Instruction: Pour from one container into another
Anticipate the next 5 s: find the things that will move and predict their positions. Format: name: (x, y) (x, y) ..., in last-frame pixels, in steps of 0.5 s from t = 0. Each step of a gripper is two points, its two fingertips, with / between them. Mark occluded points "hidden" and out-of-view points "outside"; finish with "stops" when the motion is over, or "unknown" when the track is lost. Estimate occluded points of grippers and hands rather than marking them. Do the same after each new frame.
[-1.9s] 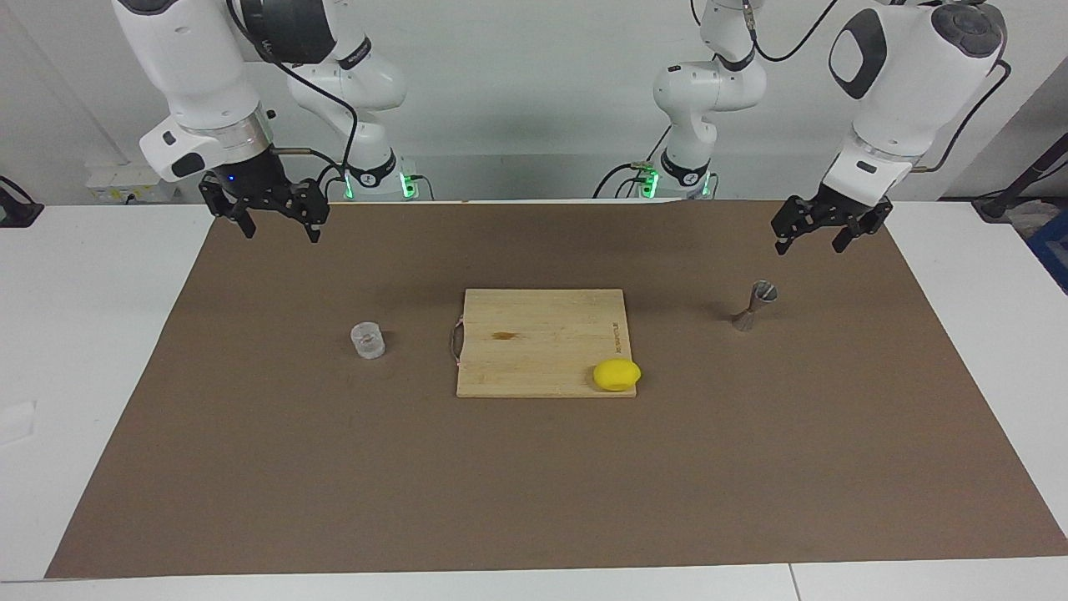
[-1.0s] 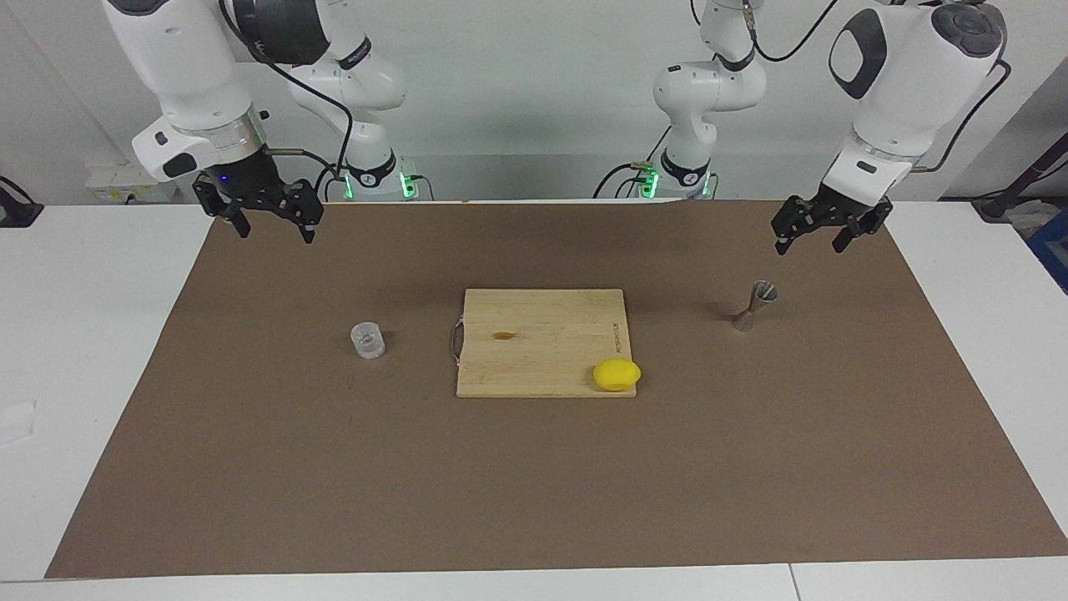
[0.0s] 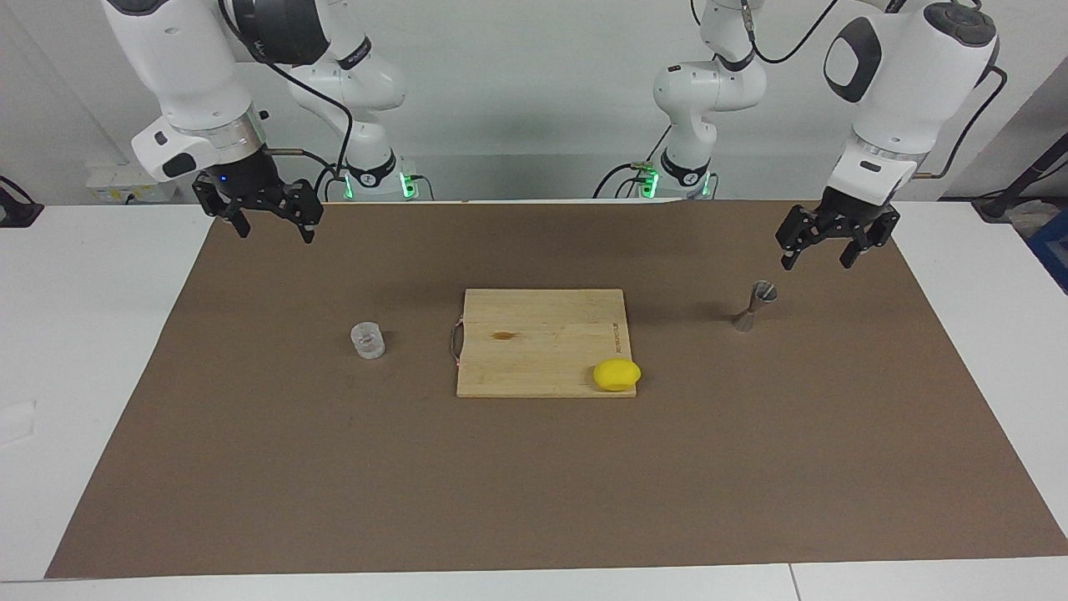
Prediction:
robot's left gripper: (791, 265)/(845, 263) (780, 283)/(836, 283) (756, 282)/(814, 284) (747, 280)/(804, 284) (726, 276)/(784, 283) (721, 269)/(778, 279) (753, 258)/(808, 275) (761, 236)/(804, 270) (786, 224)/(817, 268) (784, 231)/(806, 278) (787, 248)/(806, 292)

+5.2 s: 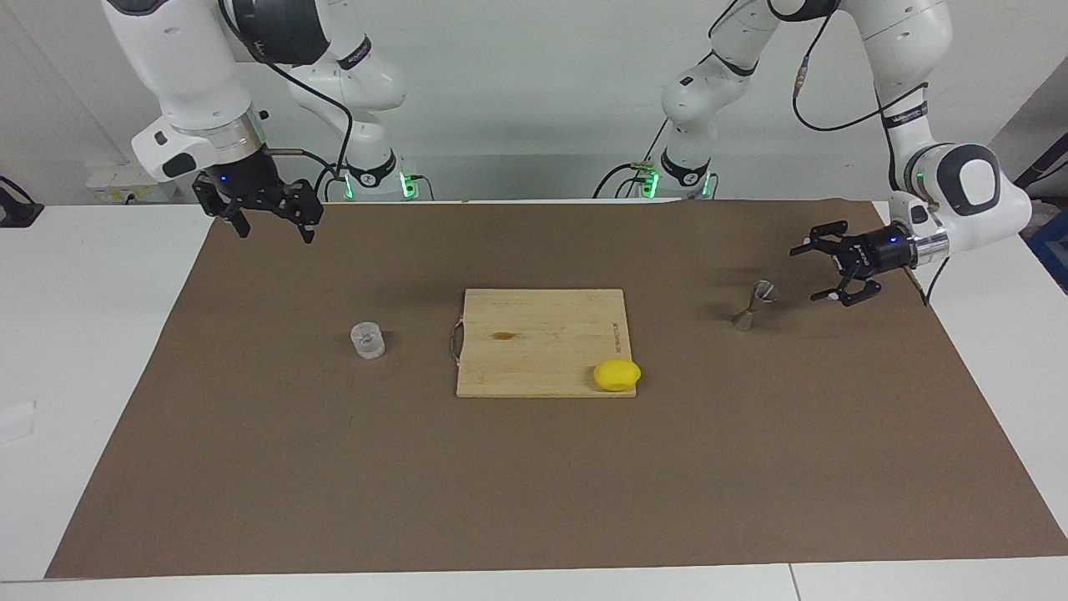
metal jigger: (754, 307) (754, 307) (754, 307) (754, 307) (754, 307) (754, 307) (754, 307) (754, 307) (751, 308) (744, 309) (691, 289)
robot's left gripper: (794, 255)/(814, 296) (787, 263)/(807, 302) (776, 268)/(794, 306) (763, 268)/(780, 306) (755, 271)/(771, 309) (751, 271)/(767, 310) (751, 274)/(766, 310) (751, 284)/(760, 305) (755, 286)/(765, 306) (741, 281)/(749, 303) (687, 261)/(691, 284)

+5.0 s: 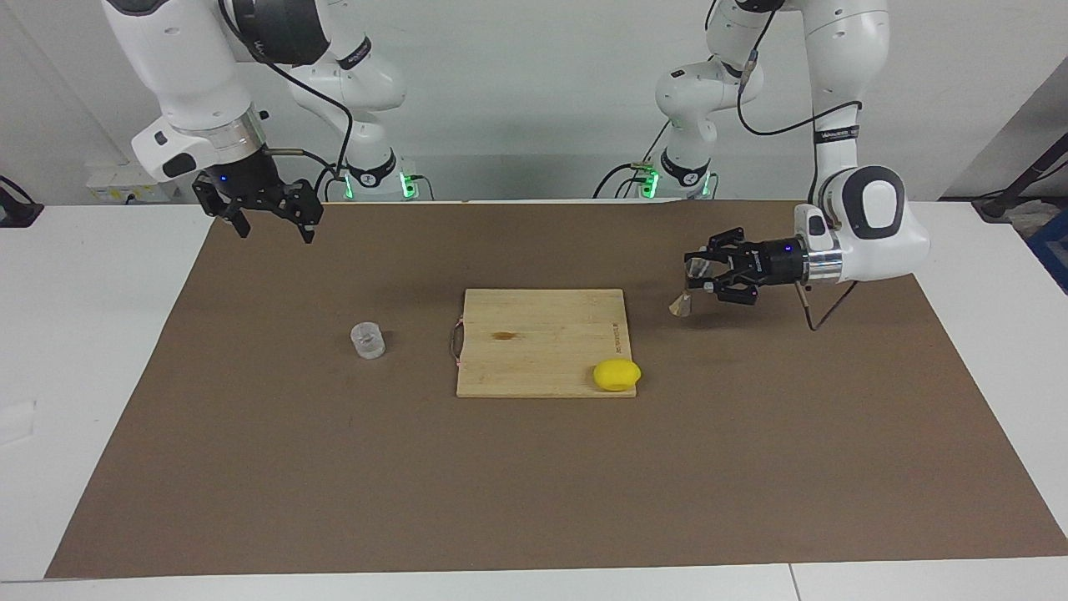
metal jigger: (689, 289) (611, 289) (555, 296) (535, 307) (521, 325) stops
robot's left gripper: (685, 261)/(689, 283) (602, 264)/(607, 287) (542, 275)/(551, 297) (523, 288)/(535, 310) (505, 306)/(517, 327) (501, 311)/(513, 331) (510, 307)/(533, 344) (539, 322)/(563, 358) (562, 330)/(584, 365) (650, 338)/(667, 370) (735, 332)/(747, 364)
robot's right gripper: (248, 233)/(308, 238) (248, 233)/(308, 238) (248, 233)/(308, 238) (247, 232)/(306, 238) (239, 231)/(298, 238) (271, 237)/(314, 258) (310, 259)/(332, 293) (321, 287)/(338, 323) stops

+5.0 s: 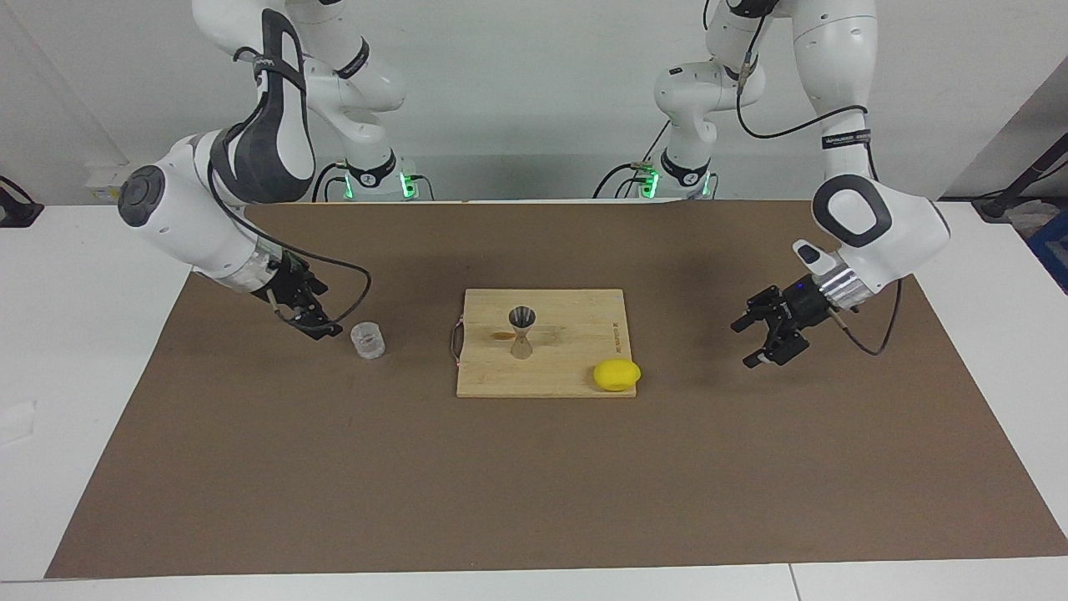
small clear plastic cup: (367, 341) (367, 341) (367, 341) (367, 341) (367, 341) (367, 341) (368, 341) (371, 339) (414, 329) (466, 317) (483, 315)
robot's left gripper: (737, 332)/(750, 364) (785, 307)/(798, 345) (819, 264)/(842, 309) (827, 225)/(872, 268) (801, 218)/(856, 247) (821, 223)/(882, 245) (813, 220)/(874, 232) (807, 217)/(867, 226) (797, 212)/(857, 221) stops
robot's right gripper: (324, 293)/(337, 331) (319, 301)/(325, 341) (332, 316)/(333, 354) (332, 319)/(331, 355) (359, 324)/(358, 360) (366, 325)/(366, 358) (377, 327)/(378, 356) (375, 333)/(374, 353) (425, 325)/(424, 347) (472, 315)/(473, 338) (487, 310)/(492, 331)

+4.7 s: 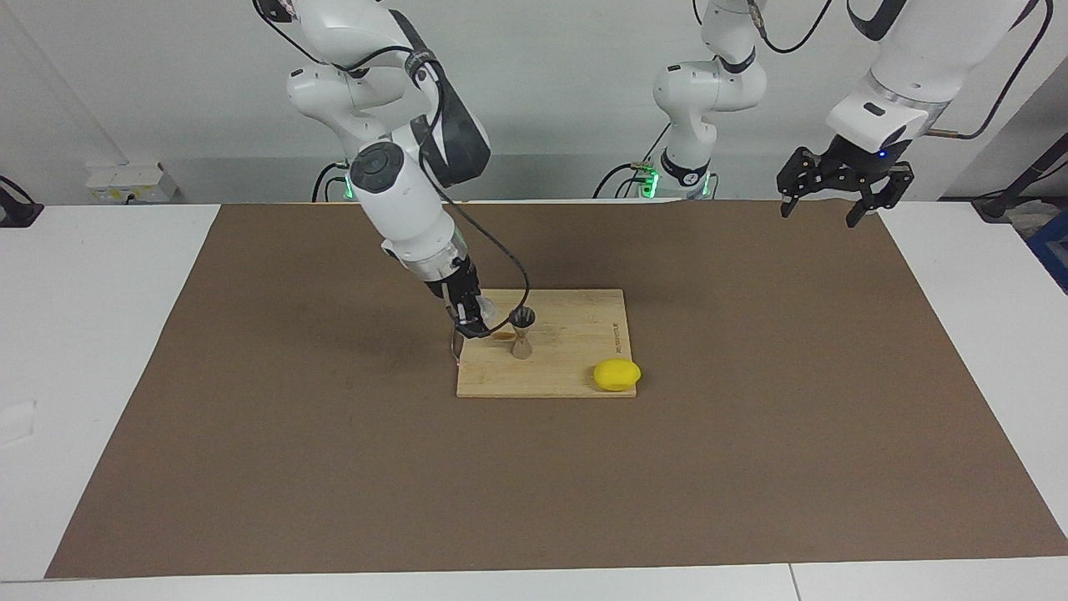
small clear plastic cup: (479, 316) (485, 315) (490, 314) (492, 312) (492, 314) (492, 317) (494, 316) (495, 316) (490, 318) (454, 326) (415, 332)
robot's right gripper: (481, 312)/(483, 335) (489, 309)/(495, 330) (492, 308)/(503, 326) (493, 309)/(505, 326) (491, 313)/(505, 329) (489, 319)/(504, 334) (490, 319)/(507, 333) (494, 315)/(510, 330) (491, 315)/(503, 332) (466, 322)/(471, 342) (415, 329)/(416, 352)

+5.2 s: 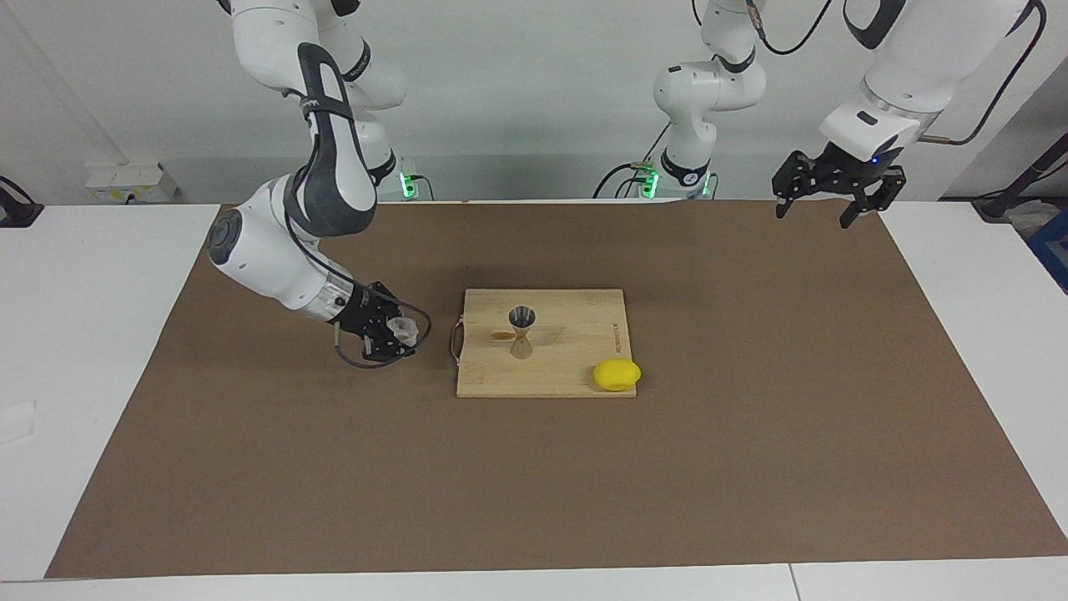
small clear plastic cup: (402, 334) (379, 337) (364, 343) stops
robot's right gripper: (411, 330)/(411, 352) (387, 332)/(386, 355) (377, 334)/(374, 356) (382, 336)/(379, 358) (375, 323)/(366, 363) (369, 295)/(374, 329) (333, 281)/(370, 298) (267, 254)/(322, 262) (226, 223)/(285, 232) (229, 219)/(288, 229) (244, 220)/(303, 230)

